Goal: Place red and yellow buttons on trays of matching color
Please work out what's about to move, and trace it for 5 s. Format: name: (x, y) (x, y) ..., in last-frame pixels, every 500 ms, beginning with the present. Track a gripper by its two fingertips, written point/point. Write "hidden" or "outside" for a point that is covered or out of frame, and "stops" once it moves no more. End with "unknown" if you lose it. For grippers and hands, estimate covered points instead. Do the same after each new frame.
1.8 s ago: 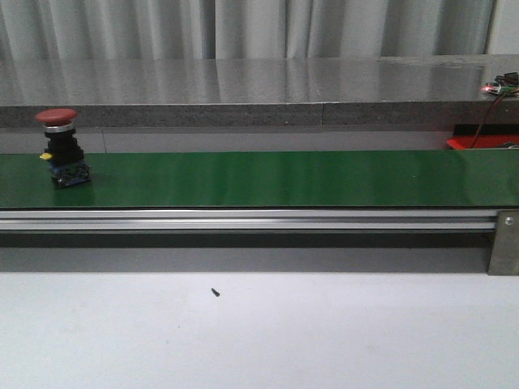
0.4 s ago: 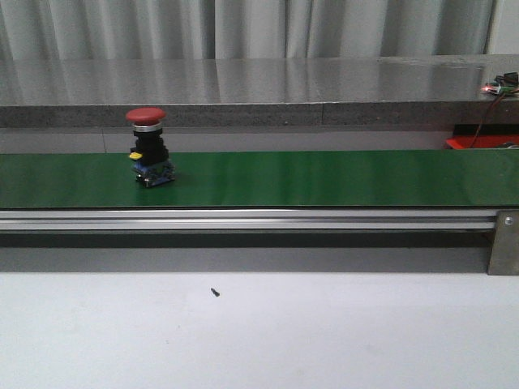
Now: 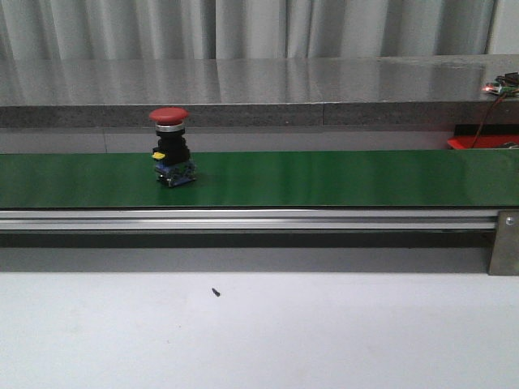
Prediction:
red push button with yellow tab: (173, 147) (200, 147) (230, 147) (256, 146) (286, 145) (315, 145) (347, 145) (379, 126) (410, 106) hidden hidden
red push button: hidden hidden hidden hidden hidden (26, 149) (55, 148) (84, 148) (114, 148) (141, 148) (171, 148)
robot's right gripper: outside outside outside outside outside (431, 70)/(483, 66) (361, 106)/(401, 102) (361, 134)/(395, 127) (393, 103)/(416, 99) outside outside

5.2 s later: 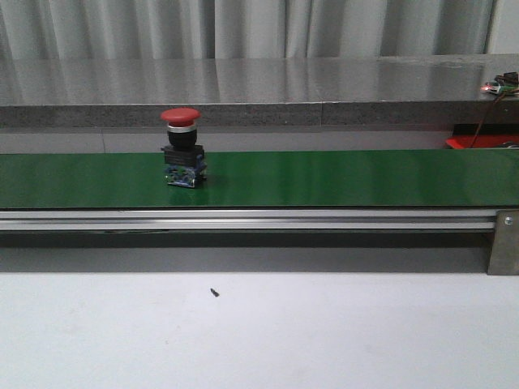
red push button: (183, 148) (212, 147) (240, 147) (268, 147) (299, 147) (329, 147) (354, 145) (450, 106) hidden hidden hidden
robot's right gripper: outside outside outside (515, 98)/outside (410, 120)/(442, 112) (346, 143)/(379, 134) (345, 145)/(363, 140) (414, 91)/(435, 88) outside outside outside

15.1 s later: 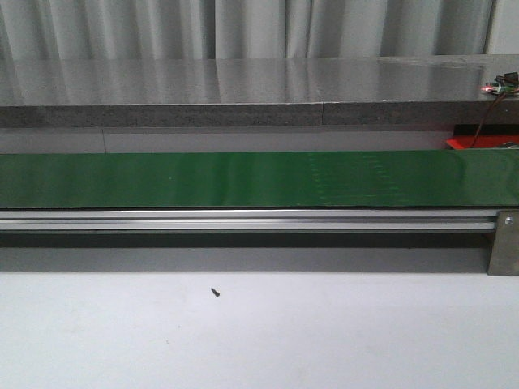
yellow push button: hidden hidden (0, 154) (13, 146) (34, 143) (61, 143) (88, 143) (114, 142) (140, 142) (170, 142) (199, 142)

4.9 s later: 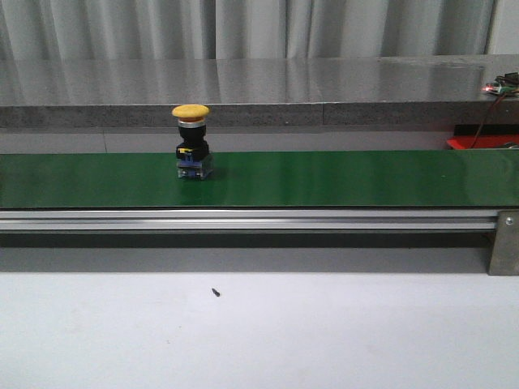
yellow push button: (193, 142) (222, 141) (251, 141) (277, 141) (304, 140) (353, 118) (421, 73) hidden hidden hidden hidden
yellow push button: hidden hidden (22, 146) (45, 146) (72, 146) (99, 146) (127, 145) (155, 145) (184, 145) (213, 145) (243, 144)
robot's right gripper: outside outside (477, 18)/(516, 20) (330, 71)/(376, 71) (291, 113)/(332, 115) (307, 129)/(332, 128) (452, 56)/(481, 58) outside outside outside outside

